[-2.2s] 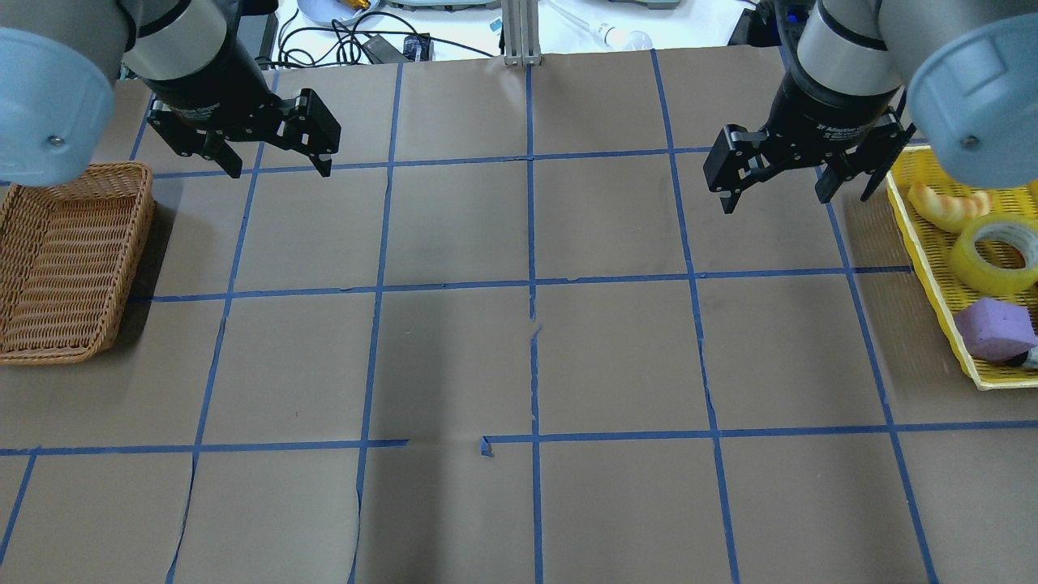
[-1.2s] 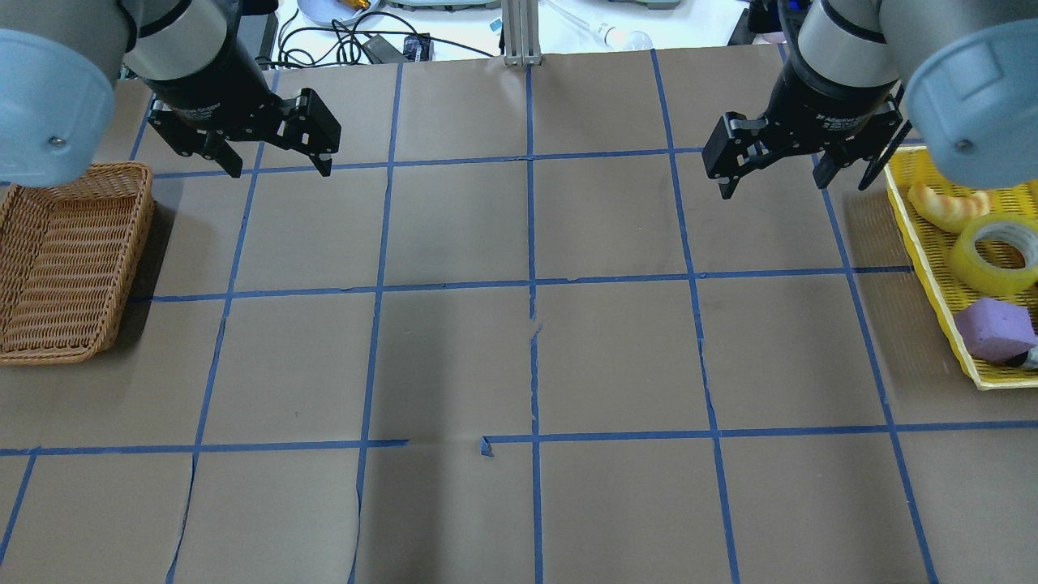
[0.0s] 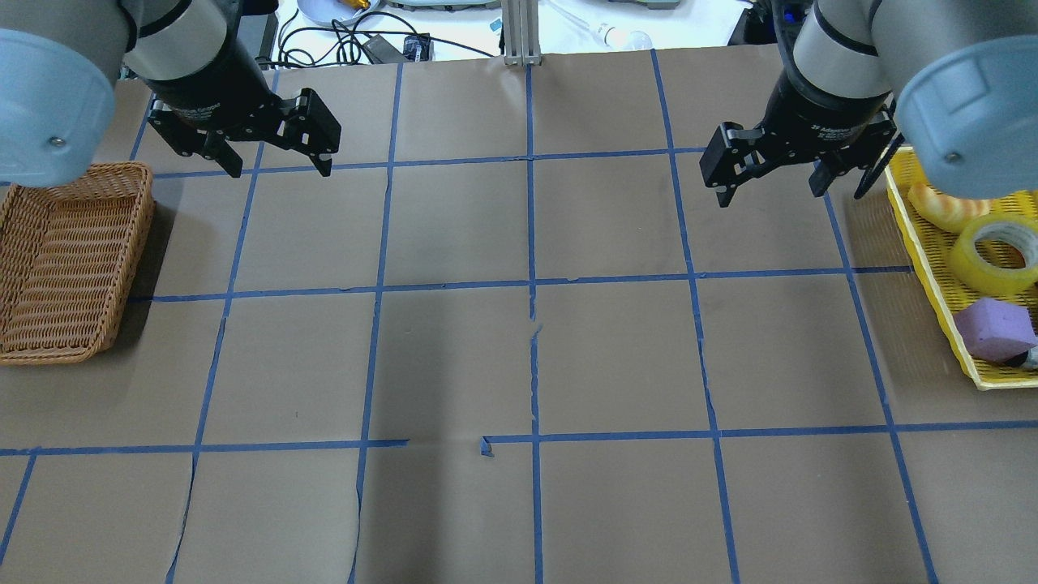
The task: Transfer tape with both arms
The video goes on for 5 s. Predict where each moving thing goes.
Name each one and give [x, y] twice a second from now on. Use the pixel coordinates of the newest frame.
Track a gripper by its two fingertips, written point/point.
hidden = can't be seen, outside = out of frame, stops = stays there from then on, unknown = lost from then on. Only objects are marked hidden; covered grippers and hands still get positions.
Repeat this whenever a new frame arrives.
yellow tape roll: [997, 255] [997, 255] [997, 255] [997, 255] [997, 255] [997, 255] [998, 256] [999, 257] [1002, 249] [977, 215] [830, 205]
robot's right gripper: [724, 199]/[810, 190] [728, 198]/[814, 189] [816, 178]/[903, 180] [930, 174]/[1008, 176] [959, 206]/[1031, 206] [950, 230]/[1020, 231] [939, 249]/[1006, 255] [952, 251]/[989, 254] [972, 237]/[989, 238] [948, 199]/[965, 200] [780, 181]/[796, 184]

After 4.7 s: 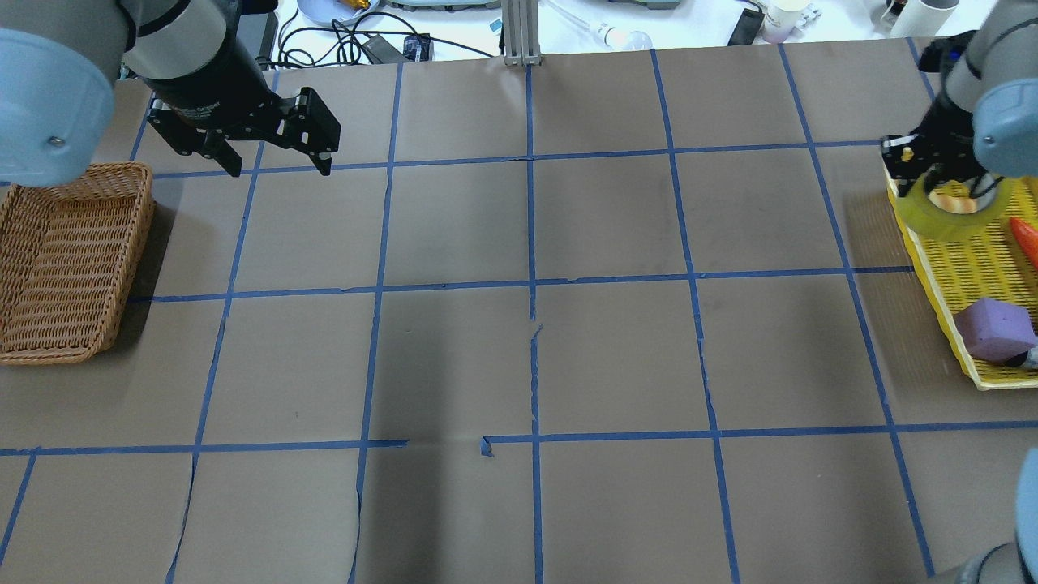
yellow tape roll: [949, 203] [750, 207] [630, 228] [556, 248] [532, 262] stops
robot's left gripper: [243, 171]/[325, 168] [243, 171]/[325, 168] [243, 171]/[325, 168] [243, 171]/[325, 168] [242, 171]/[325, 168] [242, 170]/[324, 168] [247, 170]/[328, 167] [304, 175]/[376, 172] [427, 206]/[488, 202] [471, 243]/[526, 242] [488, 257]/[523, 257]
robot's right gripper: [891, 188]/[908, 189] [713, 186]/[728, 191] [585, 205]/[597, 210] [523, 229]/[533, 235] [502, 240]/[512, 247] [497, 224]/[526, 242] [586, 155]/[647, 181] [745, 147]/[823, 153] [779, 160]/[865, 159] [745, 180]/[830, 175] [713, 189]/[797, 179]

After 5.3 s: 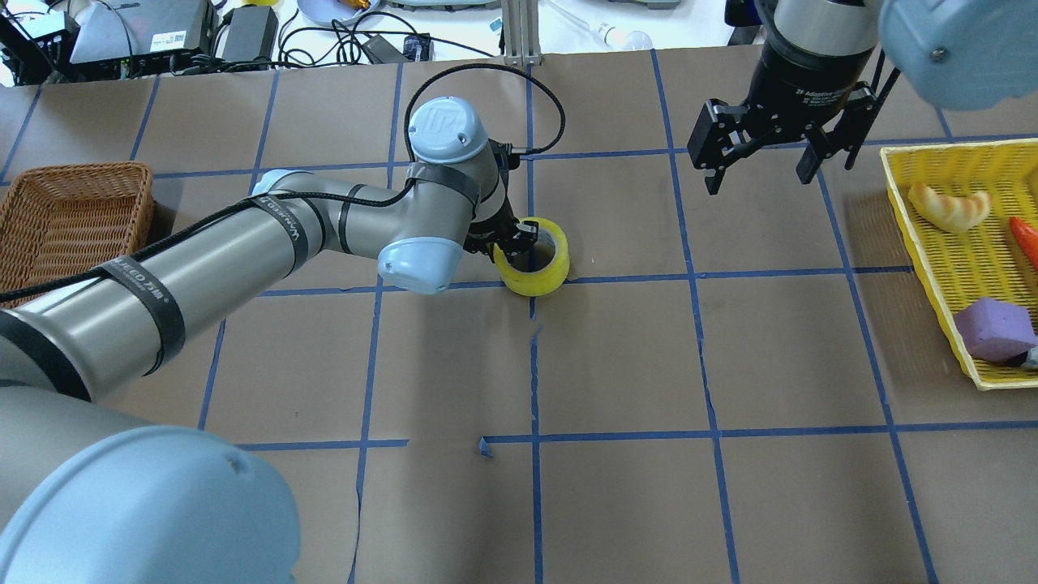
yellow tape roll: [532, 256] [414, 197] [296, 170] [180, 208] [64, 246] [57, 256] [69, 261] stops
robot's left gripper: [497, 256]/[510, 256] [413, 197]/[426, 196] [218, 166]/[232, 166] [13, 213]/[25, 216] [21, 244]/[31, 247] [38, 250]/[55, 255] [14, 192]/[58, 206] [81, 131]/[144, 133] [188, 147]/[265, 143] [194, 173]/[279, 169] [211, 173]/[295, 164]
robot's right gripper: [714, 188]/[798, 179] [715, 187]/[800, 178] [716, 178]/[801, 169] [716, 169]/[802, 160] [717, 166]/[805, 158] [717, 166]/[805, 157] [718, 168]/[806, 158] [717, 168]/[805, 159] [718, 167]/[806, 158] stops

